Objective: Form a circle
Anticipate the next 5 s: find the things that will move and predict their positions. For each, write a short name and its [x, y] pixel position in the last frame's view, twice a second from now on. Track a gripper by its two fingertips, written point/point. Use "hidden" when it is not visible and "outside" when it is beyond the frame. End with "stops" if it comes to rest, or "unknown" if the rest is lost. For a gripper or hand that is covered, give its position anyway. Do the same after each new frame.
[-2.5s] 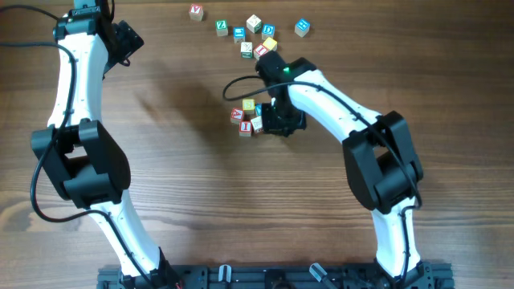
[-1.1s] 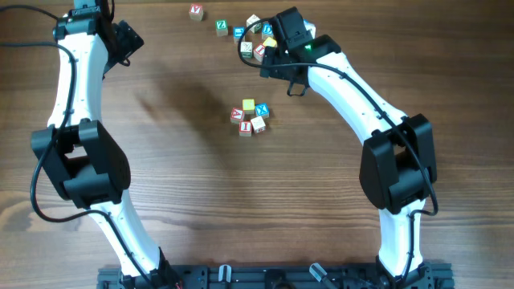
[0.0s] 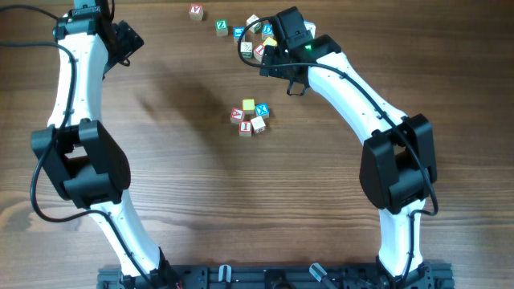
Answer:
robot's right gripper: [270, 64]/[306, 71] [261, 71]/[288, 77] [271, 119]/[272, 119] [254, 117]/[273, 132] [252, 118]/[273, 136] [253, 116]/[273, 135] [254, 115]/[274, 134] [254, 115]/[274, 134] [253, 116]/[273, 135] stops

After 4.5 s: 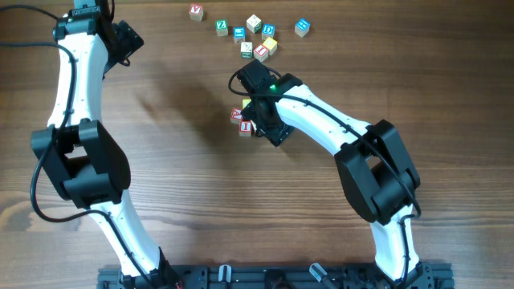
robot's right gripper: [254, 118]/[275, 137] [255, 119]/[275, 138] [254, 119]/[273, 136] [252, 116]/[272, 133] [262, 108]/[277, 120] [279, 103]/[280, 103] [293, 97]/[293, 97] [333, 96]/[343, 96] [339, 78]/[373, 84] stops

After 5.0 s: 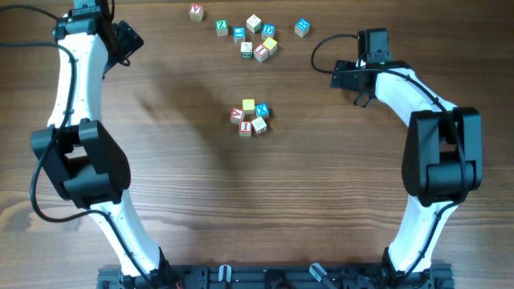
robot's left gripper: [101, 71]/[131, 47] [101, 71]/[131, 47] [101, 71]/[131, 47] [101, 71]/[131, 47] [90, 59]/[121, 32] [14, 27]/outside [21, 51]/[62, 8] [89, 46]/[136, 34] [125, 100]/[167, 98] [140, 141]/[179, 140] [142, 150]/[181, 148]

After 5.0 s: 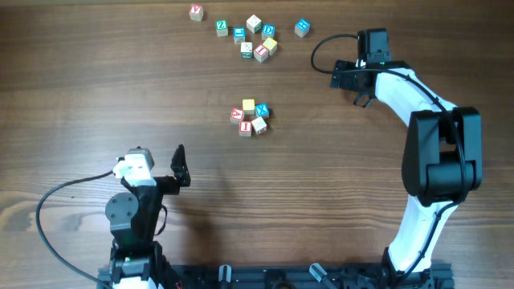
robot's right gripper: [339, 76]/[373, 82] [339, 77]/[373, 83] [339, 77]/[373, 83] [339, 77]/[373, 83] [339, 76]/[373, 83] [366, 16]/[409, 25] [379, 57]/[430, 57] [331, 159]/[365, 141] [335, 167]/[369, 154] [336, 171]/[371, 159] [342, 162]/[381, 147]

